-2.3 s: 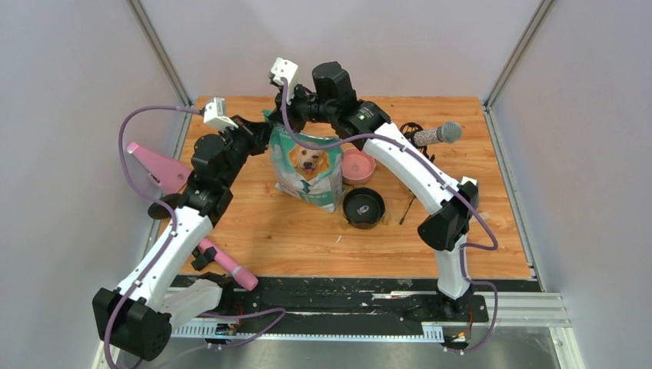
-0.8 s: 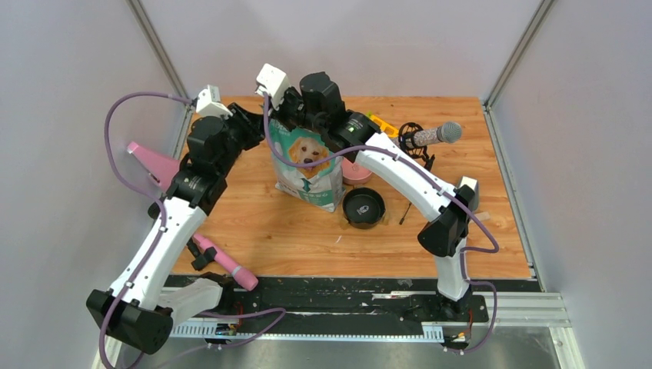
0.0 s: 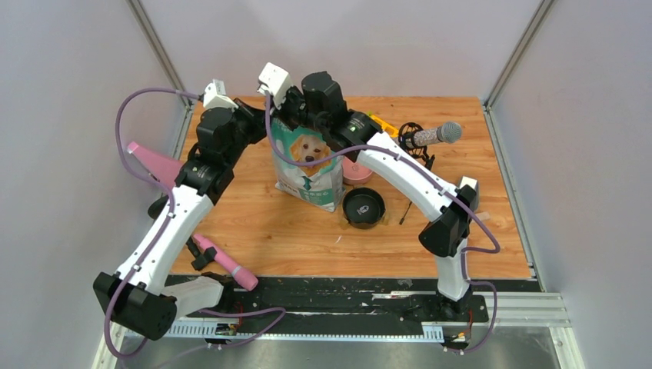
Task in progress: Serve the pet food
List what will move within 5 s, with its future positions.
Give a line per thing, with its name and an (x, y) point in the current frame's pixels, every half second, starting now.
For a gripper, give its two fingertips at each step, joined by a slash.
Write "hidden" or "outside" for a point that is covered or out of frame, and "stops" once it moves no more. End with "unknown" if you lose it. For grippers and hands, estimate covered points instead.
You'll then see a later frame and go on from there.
robot's left gripper: (272, 112)/(272, 112) (272, 114)/(272, 114) (269, 124)/(269, 124) (266, 121)/(266, 121) (260, 126)/(264, 125) (257, 118)/(268, 113) (264, 117)/(272, 113) (271, 114)/(271, 114) (272, 118)/(272, 118) stops
robot's right gripper: (270, 107)/(270, 106) (270, 117)/(277, 107) (274, 133)/(281, 122) (270, 120)/(276, 109) (270, 117)/(277, 107) (283, 130)/(291, 119) (284, 130)/(291, 119) (285, 131)/(293, 118) (275, 115)/(282, 104) (268, 117)/(274, 108) (266, 113)/(267, 112)

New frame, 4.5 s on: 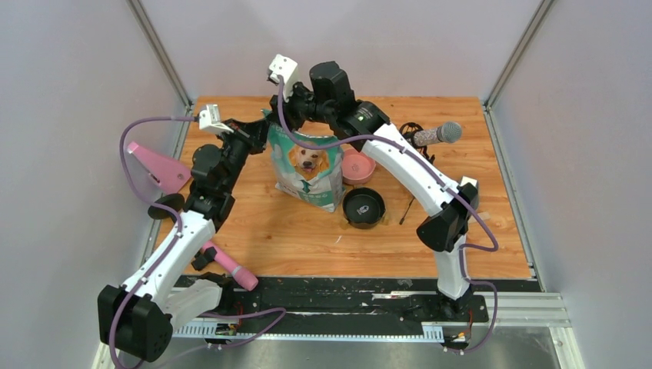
robot's left gripper: (271, 119)/(271, 119) (272, 119)/(272, 119) (262, 116)/(262, 116) (266, 119)/(266, 119) (265, 120)/(265, 120) (245, 119)/(255, 114) (250, 118)/(262, 113) (259, 116)/(269, 110) (263, 112)/(269, 107) (264, 109)/(269, 104) (269, 101)/(269, 100)
robot's right gripper: (268, 117)/(274, 108) (266, 114)/(267, 113) (260, 106)/(261, 105) (279, 72)/(279, 72) (269, 107)/(278, 91) (268, 113)/(275, 100) (269, 106)/(270, 104) (270, 105)/(270, 104) (271, 105)/(271, 104) stops

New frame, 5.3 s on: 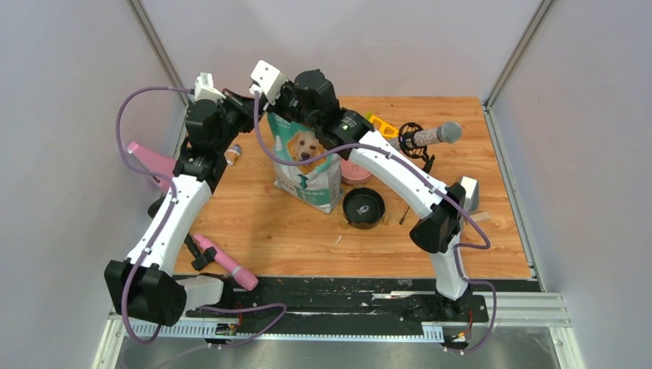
robot's left gripper: (269, 101)/(269, 101) (266, 110)/(266, 110) (265, 109)/(265, 109) (267, 101)/(267, 101) (269, 97)/(269, 97) (265, 98)/(269, 96) (273, 100)/(275, 99) (280, 102)/(280, 102) stops
robot's right gripper: (272, 95)/(272, 94) (273, 99)/(289, 78) (317, 136)/(340, 104) (314, 143)/(314, 142) (267, 166)/(287, 151) (295, 104)/(330, 87) (288, 95)/(321, 79) (283, 95)/(306, 85) (287, 103)/(299, 100) (286, 102)/(293, 101) (289, 100)/(290, 100)

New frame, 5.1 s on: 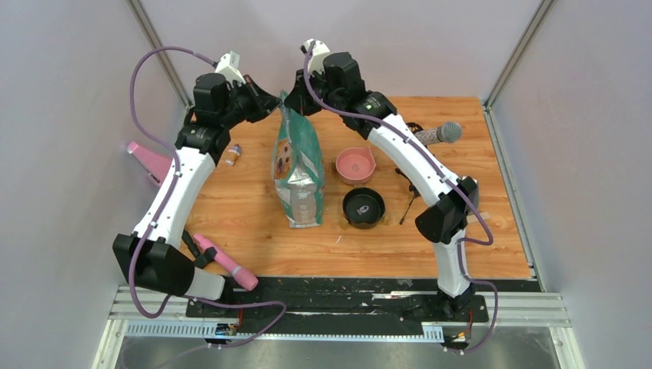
robot's left gripper: (281, 101)/(281, 101) (278, 98)/(283, 96) (279, 98)/(286, 95) (284, 99)/(287, 98) (288, 100)/(291, 98) (292, 103)/(292, 102) (291, 103)/(291, 103) (304, 102)/(304, 102) (309, 98)/(309, 98) (307, 102)/(307, 102) (303, 104)/(303, 104)
robot's right gripper: (288, 100)/(289, 100) (284, 102)/(285, 101) (287, 100)/(288, 100) (290, 101)/(290, 100) (294, 100)/(294, 99) (294, 91)/(294, 91) (284, 104)/(303, 94) (297, 113)/(325, 103) (315, 96)/(343, 90) (303, 109)/(316, 107) (301, 107)/(313, 106)

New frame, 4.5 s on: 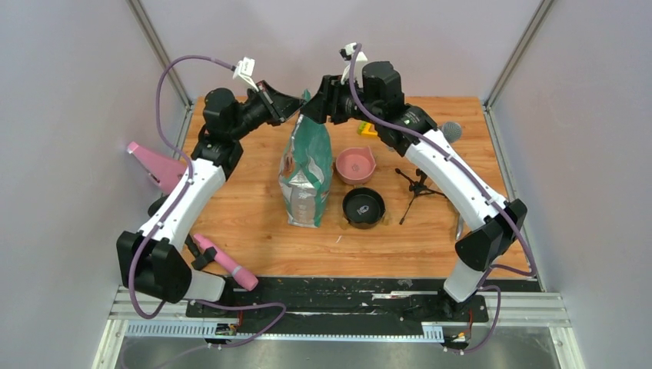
robot's left gripper: (307, 102)/(307, 102) (303, 104)/(303, 104) (273, 99)/(295, 99) (267, 126)/(292, 122) (264, 126)/(289, 120) (268, 127)/(292, 121) (263, 127)/(287, 121) (269, 129)/(293, 124) (273, 128)/(296, 123) (277, 128)/(298, 125) (275, 109)/(298, 107)

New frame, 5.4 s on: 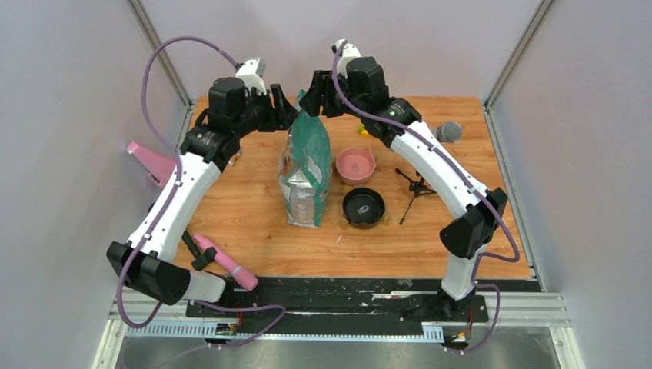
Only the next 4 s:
robot's left gripper: (281, 114)/(299, 113) (300, 115)/(301, 115) (303, 115)/(303, 115) (304, 115)/(304, 115) (298, 116)/(304, 115) (303, 110)/(317, 110) (315, 103)/(330, 105) (318, 106)/(330, 108) (331, 107)/(331, 107)
robot's right gripper: (301, 103)/(317, 101) (301, 103)/(315, 101) (301, 104)/(311, 103) (301, 102)/(302, 102) (307, 105)/(308, 104) (325, 102)/(326, 102) (333, 106)/(334, 105) (330, 106)/(331, 106) (328, 107)/(328, 107)

